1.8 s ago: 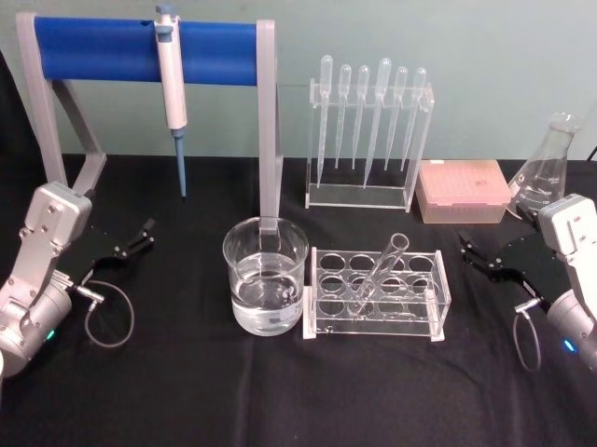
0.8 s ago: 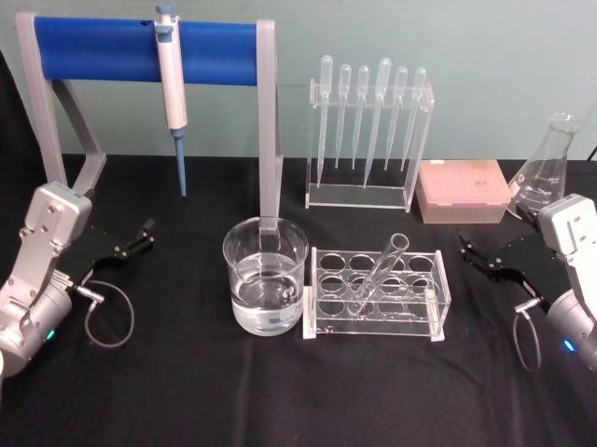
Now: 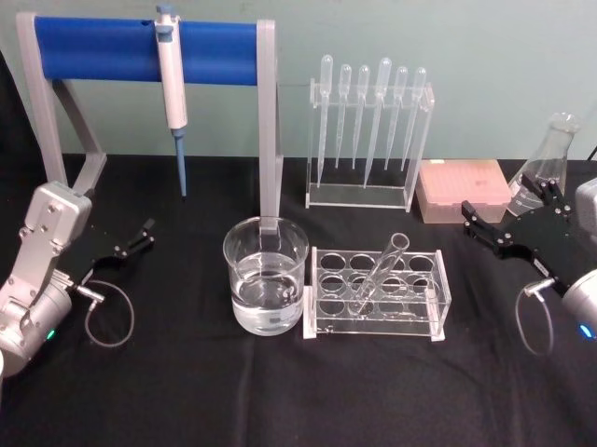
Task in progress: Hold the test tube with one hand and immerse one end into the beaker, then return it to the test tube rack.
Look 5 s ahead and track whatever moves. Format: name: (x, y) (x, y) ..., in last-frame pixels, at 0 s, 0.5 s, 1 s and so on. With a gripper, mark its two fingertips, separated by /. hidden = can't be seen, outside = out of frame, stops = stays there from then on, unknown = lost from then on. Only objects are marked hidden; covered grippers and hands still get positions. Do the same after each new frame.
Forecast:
glass test tube: (378, 275) (378, 275) (378, 275) (378, 275) (378, 275) (378, 275) (378, 275) (381, 263) (382, 225) (377, 189) (374, 191)
robot's right gripper: (466, 212)/(523, 182) (450, 263)/(496, 228) (412, 315)/(445, 267) (386, 302)/(415, 253) (365, 286)/(396, 239) (366, 283)/(394, 241) (374, 271)/(387, 251) (379, 267)/(386, 255) (384, 205)/(391, 191) (372, 177)/(377, 162) (371, 178)/(376, 163)

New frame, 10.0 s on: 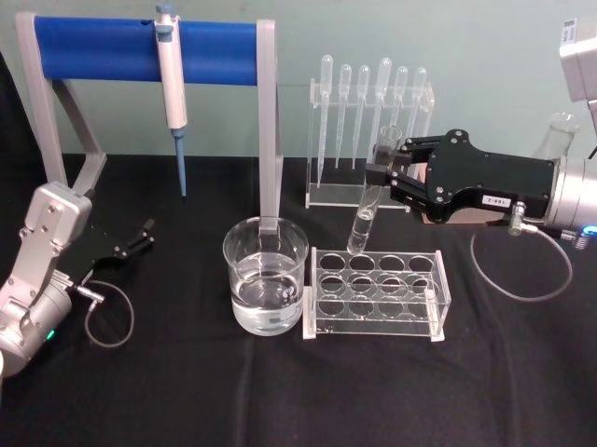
glass test tube: (374, 190) (374, 190) (371, 181) (322, 154) (276, 185) (273, 217) (273, 226) (272, 235) (273, 241) stops
robot's right gripper: (371, 176)/(377, 162) (371, 177)/(377, 162) (368, 168)/(374, 154) (320, 139)/(325, 123) (270, 171)/(275, 156) (267, 204)/(272, 190) (270, 218)/(274, 205) (266, 224)/(271, 211) (268, 234)/(273, 221) stops

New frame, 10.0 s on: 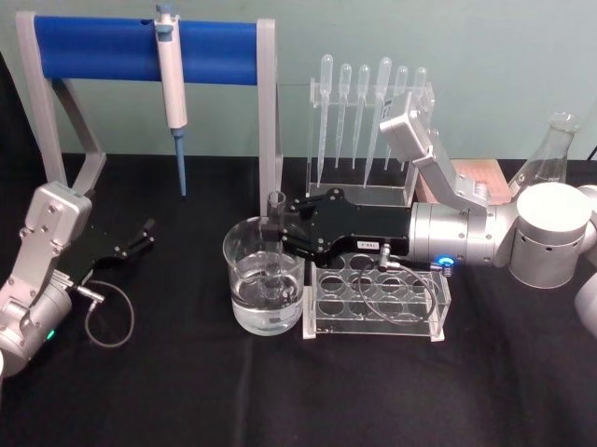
glass test tube: (274, 245) (274, 245) (274, 245) (274, 245) (274, 229) (278, 196) (302, 165) (347, 178) (374, 204) (379, 219) (379, 232)
robot's right gripper: (268, 235)/(273, 222) (268, 235)/(273, 222) (268, 235)/(273, 222) (268, 235)/(273, 222) (268, 226)/(273, 213) (270, 180)/(276, 168) (291, 142)/(298, 129) (343, 157)/(350, 143) (375, 191)/(383, 178) (377, 207)/(385, 194) (376, 222)/(384, 209)

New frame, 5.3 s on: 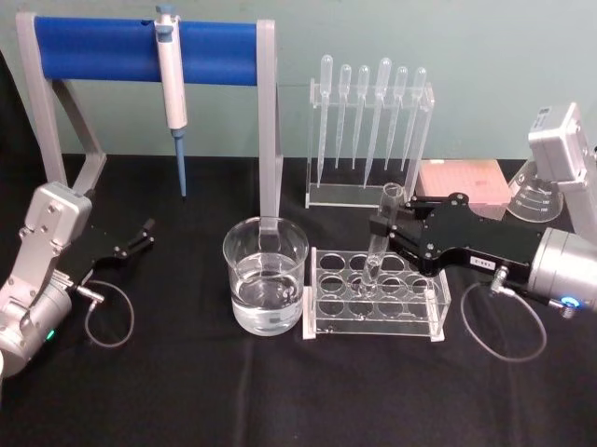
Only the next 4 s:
glass test tube: (380, 239) (375, 256) (374, 263) (376, 267) (369, 275) stops
robot's right gripper: (376, 227)/(384, 214) (372, 242)/(379, 230) (371, 249)/(379, 238) (368, 252)/(380, 234) (362, 237)/(391, 198) (407, 169)/(459, 136) (474, 176)/(539, 164) (473, 189)/(537, 178) (472, 188)/(536, 177)

